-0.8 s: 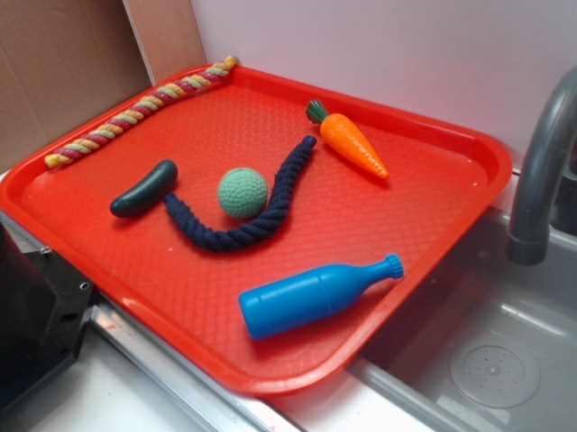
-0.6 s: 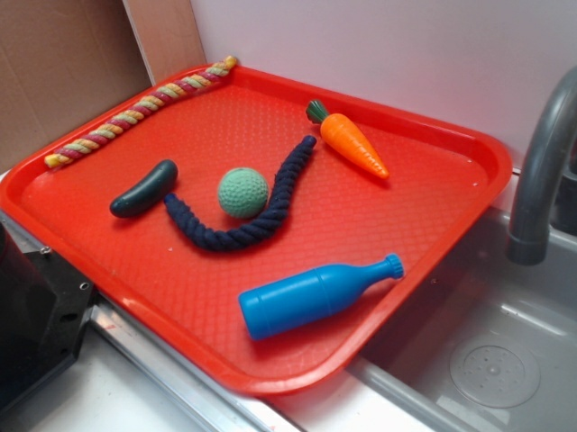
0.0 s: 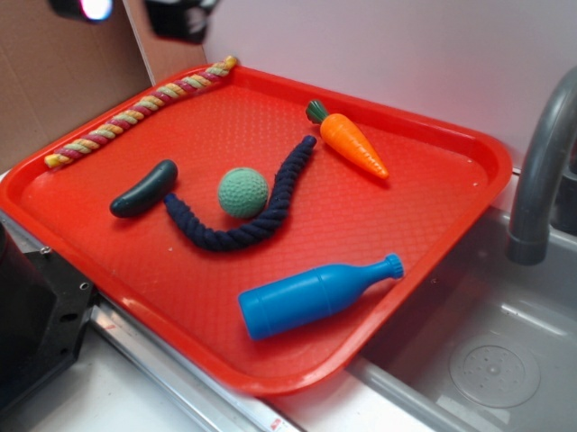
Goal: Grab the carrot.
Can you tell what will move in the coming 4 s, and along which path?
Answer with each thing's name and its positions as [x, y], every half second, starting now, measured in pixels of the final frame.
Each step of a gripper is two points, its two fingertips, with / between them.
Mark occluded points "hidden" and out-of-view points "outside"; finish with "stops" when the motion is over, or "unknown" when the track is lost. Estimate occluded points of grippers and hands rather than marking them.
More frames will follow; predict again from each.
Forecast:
orange toy carrot: [349, 141] [349, 141] [349, 141] [349, 141] [349, 141] [331, 128] [314, 115] [242, 59] [177, 7]
robot's right gripper: [112, 41]/[184, 58] [227, 91]/[303, 88] [228, 92]/[305, 88] [264, 107]/[338, 97] [312, 153]/[382, 143] [334, 167]/[400, 162] [319, 161]/[359, 161] [238, 59]/[278, 59] [175, 14]/[218, 9]

